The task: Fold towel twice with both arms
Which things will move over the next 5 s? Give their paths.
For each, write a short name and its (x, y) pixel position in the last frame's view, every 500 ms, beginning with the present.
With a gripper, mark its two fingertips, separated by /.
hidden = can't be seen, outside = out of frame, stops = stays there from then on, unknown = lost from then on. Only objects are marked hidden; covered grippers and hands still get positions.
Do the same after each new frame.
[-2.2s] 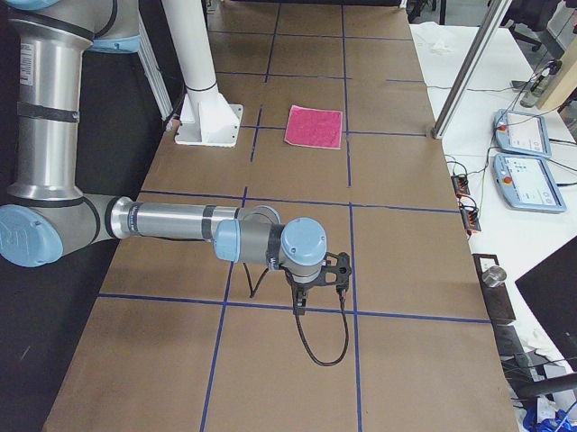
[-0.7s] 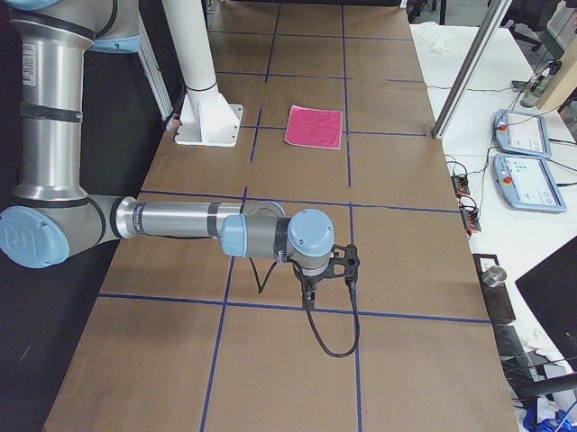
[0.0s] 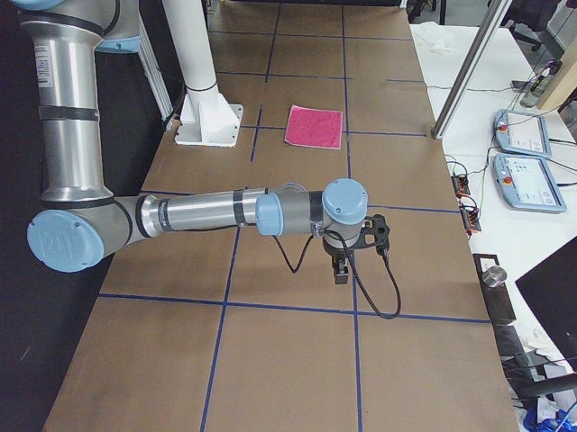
robot's left gripper: outside/(322, 2) (322, 15)/(321, 22) (313, 47)/(314, 55) (295, 77)/(298, 87) (295, 99)/(300, 109) (296, 105)/(298, 111) stops
robot's right gripper: (335, 244)/(339, 275) (352, 198)/(356, 225) (347, 153)/(347, 174) (321, 129)/(317, 147) (307, 122)/(302, 139) (306, 119)/(301, 137) (307, 118)/(302, 136) (307, 118)/(302, 136) (304, 121)/(297, 137) (298, 126)/(289, 140) (293, 132)/(283, 144)

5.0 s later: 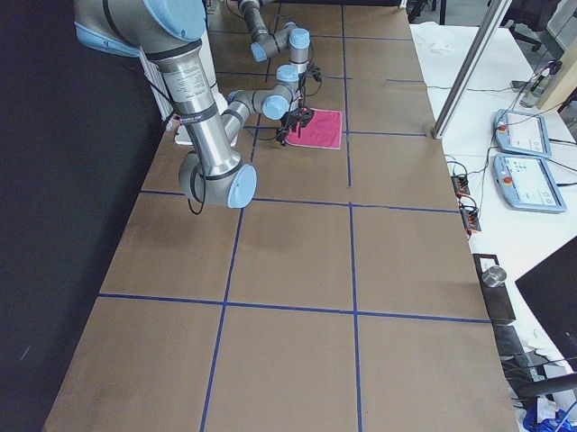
pink and grey towel: (315, 127) (315, 127) (315, 127) (315, 127) (315, 127) (316, 127) (318, 127) (323, 126) (328, 126) stops
robot's left gripper: (295, 108)/(295, 109) (295, 108)/(295, 109) (295, 109)/(295, 109) (295, 109)/(295, 109) (295, 109)/(295, 109) (296, 109)/(296, 109) (305, 105)/(305, 105) (318, 103)/(318, 103) (332, 105)/(332, 105) stops
robot's right gripper: (293, 132)/(283, 145) (291, 138)/(283, 148) (290, 139)/(284, 147) (289, 139)/(285, 145) (287, 142)/(286, 143) (290, 140)/(290, 140) (303, 138)/(303, 138) (313, 138)/(313, 138) (325, 137)/(325, 137) (332, 135)/(332, 135) (336, 135)/(336, 135)

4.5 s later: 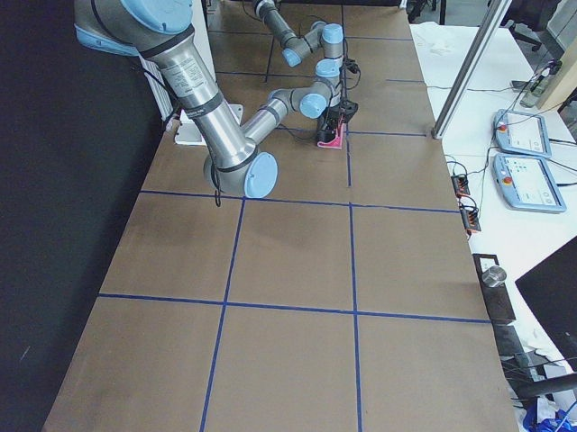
robot's left gripper: (334, 106)/(334, 106) (335, 106)/(335, 107) (346, 105)/(351, 108) (355, 92)/(367, 100) (339, 95)/(351, 102) (325, 105)/(335, 111) (322, 108)/(330, 113) (322, 108)/(328, 113) (323, 109)/(326, 112) (325, 110)/(326, 110) (333, 119)/(333, 119)
robot's right gripper: (332, 135)/(332, 135) (336, 135)/(336, 135) (353, 138)/(350, 141) (371, 134)/(361, 147) (374, 139)/(364, 153) (371, 143)/(363, 158) (371, 145)/(363, 160) (371, 146)/(363, 161) (371, 146)/(363, 162) (371, 148)/(363, 163) (367, 156)/(361, 172)

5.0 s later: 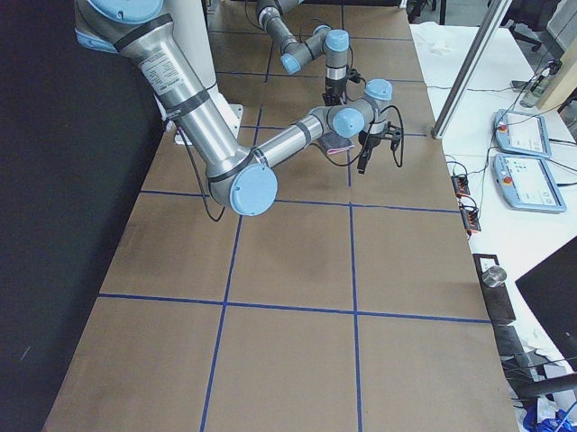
robot's left gripper: (334, 120)/(334, 120) (340, 133)/(340, 133) (336, 144)/(340, 147) (337, 139)/(348, 146) (339, 94)/(348, 101) (341, 40)/(342, 50) (341, 12)/(341, 20) (339, 9)/(338, 17) outside/(336, 2) outside outside
robot's right gripper: (367, 157)/(361, 174) (363, 176)/(360, 194) (362, 187)/(360, 205) (362, 193)/(361, 212) (362, 207)/(362, 229) (366, 216)/(367, 240) (367, 227)/(367, 254) (358, 236)/(360, 265) (350, 259)/(355, 291) (325, 279)/(326, 313) (304, 288)/(302, 322)

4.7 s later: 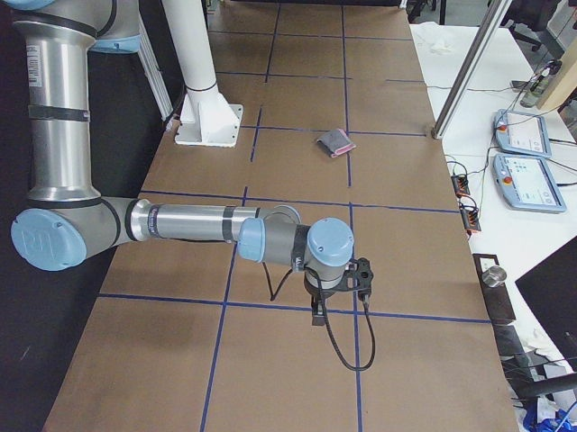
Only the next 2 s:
robot's right gripper: (313, 284)/(312, 318) (301, 289)/(299, 323) (304, 284)/(301, 318) (313, 267)/(309, 300) (309, 271)/(305, 304)

